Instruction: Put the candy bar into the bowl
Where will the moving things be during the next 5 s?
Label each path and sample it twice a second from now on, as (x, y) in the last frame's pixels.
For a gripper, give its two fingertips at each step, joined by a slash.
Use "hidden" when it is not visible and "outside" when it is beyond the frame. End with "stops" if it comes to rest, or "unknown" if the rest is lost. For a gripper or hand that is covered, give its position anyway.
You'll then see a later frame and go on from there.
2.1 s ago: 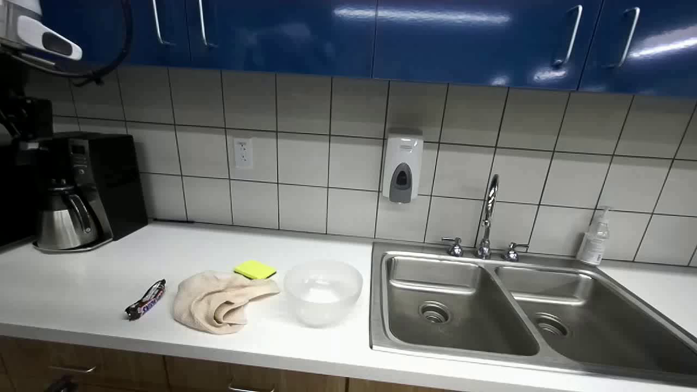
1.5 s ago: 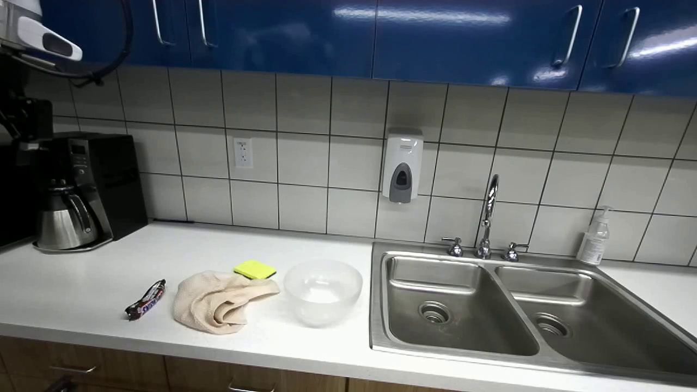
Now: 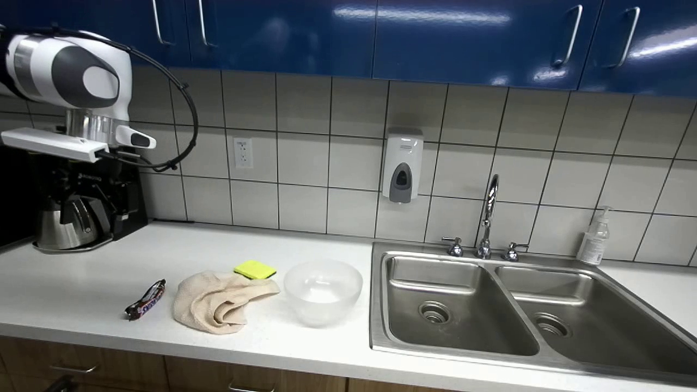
wrapped candy bar: (146, 299) (146, 299) (146, 299) (146, 299) (146, 299) (146, 299) (146, 299) (147, 300) (149, 299) (148, 284) (148, 247)
gripper: (116, 231)/(69, 224) (125, 252)/(81, 245) (140, 270)/(96, 267) (149, 281)/(108, 278) (157, 288)/(118, 287) (165, 296)/(126, 296) (167, 301)/(129, 302) (163, 304)/(137, 305) (160, 304)/(145, 304) (158, 287)/(145, 288) (156, 248)/(143, 249)

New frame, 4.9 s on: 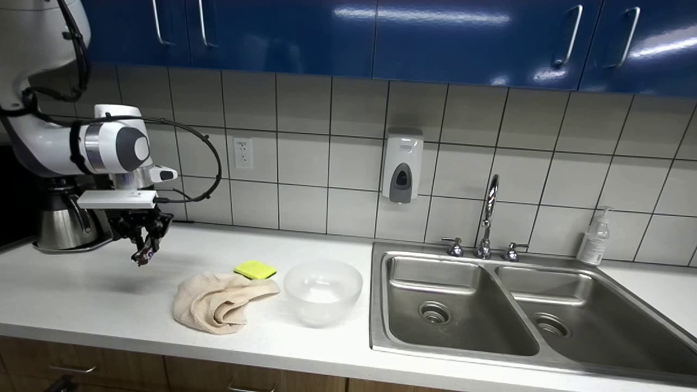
wrapped candy bar: (147, 248) (155, 237) (186, 236) (233, 242) (275, 248) (304, 255) (319, 264) (324, 277) (329, 290) stops
gripper: (156, 251)/(143, 252) (164, 237)/(152, 238) (196, 237)/(185, 237) (243, 242)/(232, 241) (288, 247)/(276, 246) (316, 254)/(305, 253) (331, 264)/(320, 263) (334, 282)/(324, 280) (334, 298)/(322, 296) (344, 291)/(316, 286) (344, 267)/(312, 263)

